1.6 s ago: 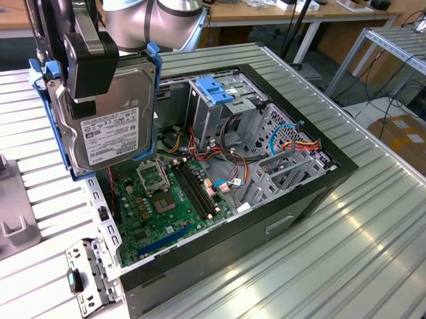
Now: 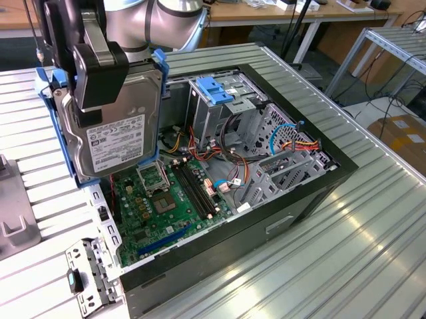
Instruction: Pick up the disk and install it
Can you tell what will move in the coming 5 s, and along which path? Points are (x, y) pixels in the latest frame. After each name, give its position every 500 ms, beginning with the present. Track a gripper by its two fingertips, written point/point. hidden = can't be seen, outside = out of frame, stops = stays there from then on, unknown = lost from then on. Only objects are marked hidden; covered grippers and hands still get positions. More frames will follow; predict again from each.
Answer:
hard disk in blue caddy: (110, 121) (111, 123) (113, 125) (114, 127) (116, 129) (121, 130) (125, 131) (129, 132) (131, 132) stops
gripper: (84, 105)/(94, 123) (85, 107)/(96, 126) (87, 109)/(97, 128) (88, 111)/(99, 130) (90, 113)/(101, 132) (95, 116)/(106, 135) (100, 117)/(111, 136) (104, 116)/(116, 135) (106, 115)/(118, 135) stops

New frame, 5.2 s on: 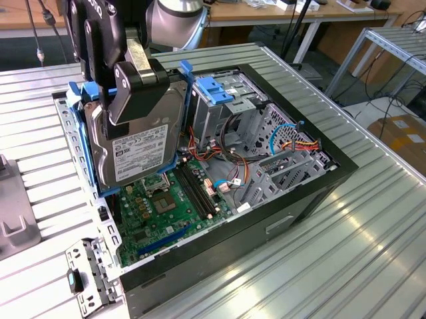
hard disk in blue caddy: (134, 132) (136, 131) (138, 131) (140, 130) (142, 129) (144, 129) (146, 129) (147, 129) (149, 129) stops
gripper: (109, 115)/(121, 134) (111, 114)/(123, 133) (113, 114)/(125, 133) (116, 114)/(127, 132) (118, 113)/(130, 132) (120, 113)/(132, 131) (122, 113)/(134, 131) (123, 113)/(135, 131) (125, 113)/(137, 131) stops

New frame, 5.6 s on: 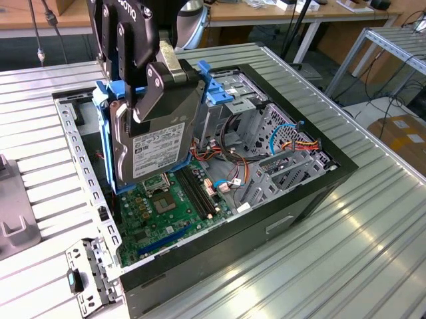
hard disk in blue caddy: (153, 130) (154, 130) (155, 130) (156, 131) (157, 131) (158, 131) (159, 132) (160, 133) (161, 134) stops
gripper: (129, 113)/(141, 131) (130, 113)/(142, 132) (132, 114)/(144, 132) (133, 114)/(145, 132) (134, 114)/(146, 133) (135, 115)/(147, 133) (136, 116)/(148, 134) (137, 117)/(150, 135) (138, 118)/(151, 136) stops

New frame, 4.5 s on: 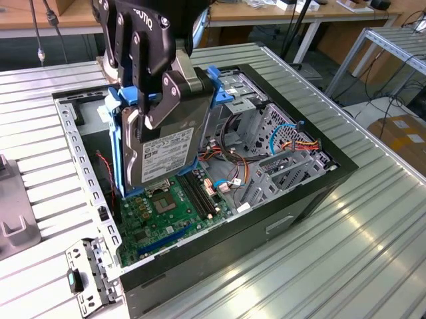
hard disk in blue caddy: (162, 135) (163, 136) (164, 137) (165, 138) (166, 138) (168, 139) (169, 140) (176, 141) (186, 143) (195, 145) (202, 146)
gripper: (140, 119)/(152, 137) (141, 120)/(153, 138) (142, 120)/(154, 139) (142, 121)/(155, 140) (143, 122)/(156, 140) (145, 123)/(157, 141) (146, 124)/(158, 142) (148, 126)/(161, 145) (156, 127)/(169, 146) (179, 129)/(193, 148) (181, 130)/(195, 148)

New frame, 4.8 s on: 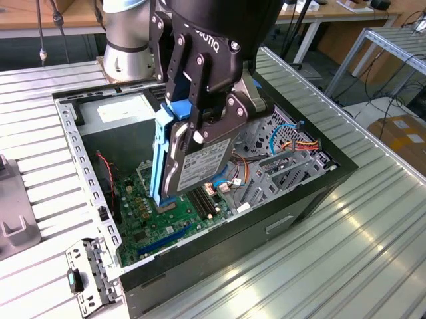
hard disk in blue caddy: (200, 146) (203, 146) (207, 147) (210, 147) (213, 148) (216, 148) (218, 149) (221, 149) (223, 150) (224, 150) (226, 151)
gripper: (181, 130)/(194, 148) (183, 130)/(197, 148) (186, 131)/(200, 149) (190, 131)/(204, 150) (193, 132)/(207, 150) (195, 133)/(210, 151) (198, 133)/(212, 151) (200, 133)/(214, 151) (202, 134)/(216, 152) (204, 134)/(218, 152) (205, 134)/(220, 153)

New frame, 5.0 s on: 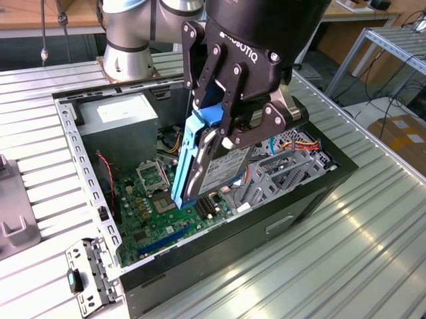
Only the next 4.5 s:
hard disk in blue caddy: (226, 151) (228, 151) (230, 152) (232, 153) (235, 153) (237, 154) (240, 154) (242, 155) (247, 156) (252, 157)
gripper: (205, 134)/(220, 153) (207, 135)/(222, 153) (209, 135)/(224, 154) (211, 136)/(226, 154) (213, 136)/(228, 154) (216, 137)/(230, 155) (218, 137)/(233, 155) (221, 138)/(236, 156) (224, 139)/(240, 158) (229, 140)/(244, 158)

